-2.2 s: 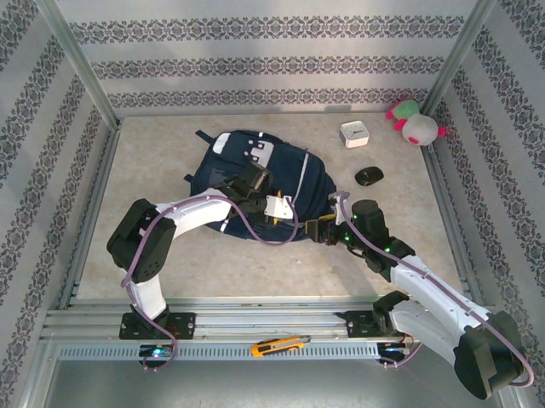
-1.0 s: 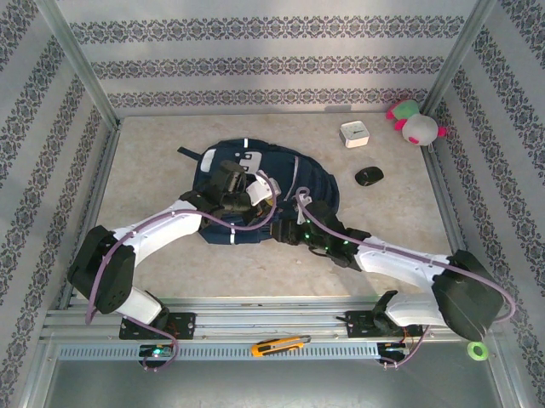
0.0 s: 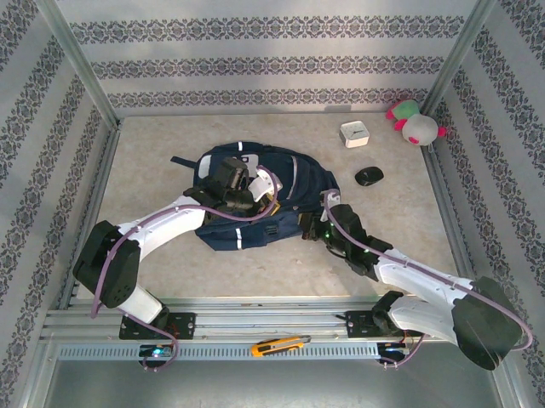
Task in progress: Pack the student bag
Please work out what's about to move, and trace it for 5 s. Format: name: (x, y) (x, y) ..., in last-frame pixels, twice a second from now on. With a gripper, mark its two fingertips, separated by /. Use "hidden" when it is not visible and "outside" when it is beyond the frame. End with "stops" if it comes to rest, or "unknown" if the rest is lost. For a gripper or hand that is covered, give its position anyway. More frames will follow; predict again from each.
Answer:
robot's left gripper: (277, 206)/(277, 206) (277, 207)/(277, 207) (277, 207)/(277, 207) (274, 205)/(274, 205) (268, 209)/(268, 209) (246, 204)/(260, 216) (193, 235)/(209, 229) (200, 195)/(222, 193) (248, 212)/(256, 239) (269, 218)/(270, 224) (272, 221)/(272, 222)
robot's right gripper: (302, 215)/(302, 215) (302, 218)/(311, 218) (287, 227)/(299, 225) (303, 216)/(303, 216) (314, 214)/(314, 214) (304, 226)/(304, 226) (278, 253)/(278, 253) (273, 247)/(273, 247) (281, 244)/(281, 244) (285, 242)/(285, 242) (290, 232)/(292, 232)

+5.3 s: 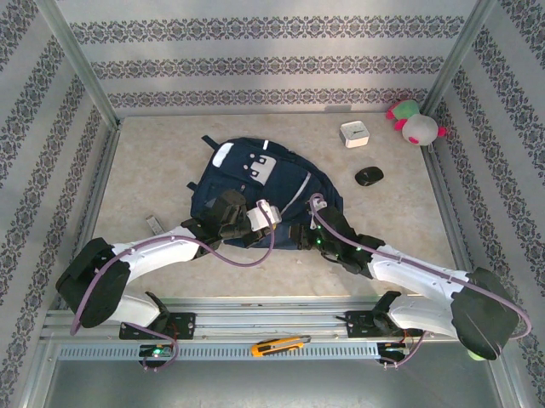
navy blue backpack: (263, 196) (263, 196) (259, 200) (251, 201) (250, 202) (255, 200) (264, 195) stops
robot's left gripper: (273, 222)/(274, 223) (273, 221)/(274, 222) (267, 220)/(267, 221) (247, 219)/(250, 229) (203, 208)/(223, 213) (186, 218)/(202, 213) (199, 175)/(216, 177) (257, 212)/(265, 241) (268, 221)/(270, 232) (271, 227)/(271, 228) (272, 228)/(272, 228)
robot's right gripper: (293, 229)/(296, 229) (292, 229)/(294, 229) (311, 225)/(311, 225) (311, 230)/(311, 230) (305, 235)/(305, 235) (290, 249)/(290, 249) (290, 245)/(290, 245) (290, 245)/(290, 245) (290, 244)/(290, 244) (290, 237)/(292, 236) (287, 233)/(291, 232)

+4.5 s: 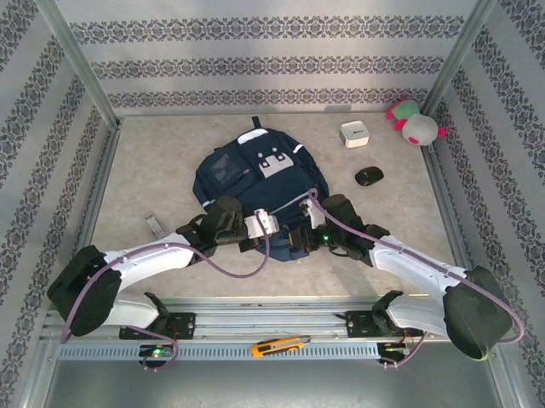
navy blue backpack: (264, 193) (264, 194) (261, 194) (257, 196) (252, 195) (250, 196) (250, 196) (250, 197) (248, 198) stops
robot's left gripper: (271, 227)/(271, 228) (272, 228)/(272, 228) (264, 224)/(264, 224) (254, 226)/(255, 230) (234, 221)/(238, 226) (220, 218)/(232, 230) (246, 221)/(256, 241) (257, 220)/(261, 229) (252, 223)/(252, 225) stops
robot's right gripper: (290, 237)/(292, 236) (287, 233)/(290, 232) (305, 225)/(305, 225) (305, 230)/(305, 230) (290, 235)/(290, 235) (279, 237)/(279, 237) (275, 237)/(275, 237) (277, 234)/(277, 234) (285, 224)/(285, 224) (280, 230)/(280, 230) (273, 234)/(276, 232)

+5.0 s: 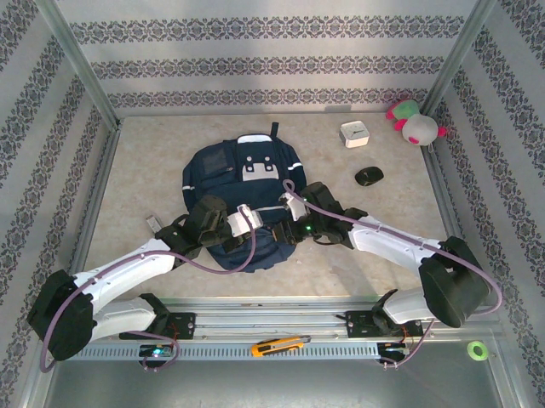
navy blue backpack: (245, 201) (244, 201) (239, 204) (238, 205) (238, 207) (241, 214) (247, 220) stops
robot's left gripper: (252, 226)/(253, 227) (251, 226)/(252, 227) (245, 225)/(246, 227) (252, 211)/(263, 235) (272, 216)/(275, 223) (272, 229)/(272, 231) (271, 237)/(271, 239) (269, 237)/(270, 240) (268, 238)/(268, 241) (258, 221)/(265, 249) (240, 229)/(245, 255)
robot's right gripper: (273, 234)/(276, 232) (272, 233)/(272, 233) (291, 220)/(291, 220) (291, 222)/(291, 222) (292, 222)/(292, 222) (299, 211)/(299, 211) (301, 199)/(301, 199) (301, 198)/(301, 198) (300, 199)/(300, 199) (316, 187)/(326, 189) (312, 215)/(321, 209)

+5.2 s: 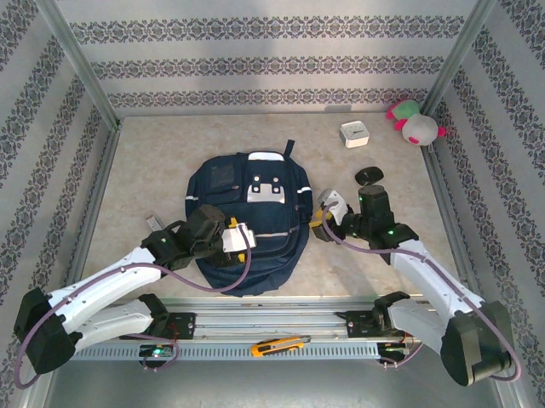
navy blue backpack: (249, 221) (249, 218) (249, 218) (250, 218) (250, 218) (250, 217) (250, 216) (250, 216) (252, 214) (255, 212) (257, 210)
robot's left gripper: (237, 228)/(242, 254) (240, 238)/(240, 238) (240, 235)/(240, 235) (240, 232)/(240, 232) (240, 232)/(240, 232) (242, 231)/(242, 231) (243, 230)/(243, 230) (243, 230)/(243, 230) (242, 225)/(242, 225) (237, 220)/(237, 220) (235, 213)/(235, 213)
robot's right gripper: (310, 224)/(316, 216) (300, 223)/(303, 211) (291, 220)/(292, 209) (294, 230)/(294, 220) (293, 233)/(293, 223) (291, 227)/(293, 219) (295, 219)/(298, 214) (294, 218)/(297, 210) (293, 218)/(293, 218) (287, 225)/(287, 225) (288, 227)/(288, 227)

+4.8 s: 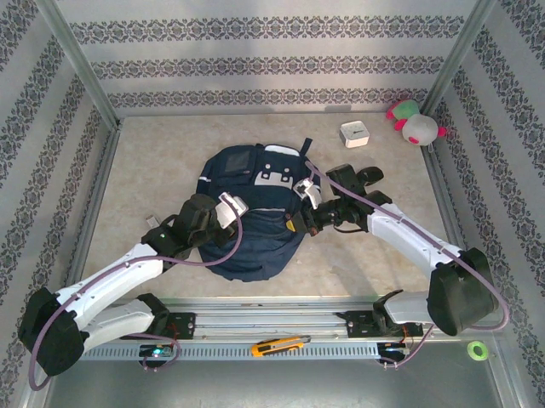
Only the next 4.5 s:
robot's left gripper: (236, 216)/(236, 216) (236, 213)/(236, 213) (242, 213)/(242, 213) (245, 217)/(245, 217) (244, 215)/(244, 216) (229, 190)/(243, 200) (234, 224)/(247, 226) (248, 221)/(255, 223) stops
robot's right gripper: (288, 226)/(288, 226) (272, 232)/(272, 232) (268, 230)/(275, 226) (289, 219)/(293, 202) (284, 208)/(284, 208) (272, 216)/(272, 216) (264, 218)/(264, 218) stops

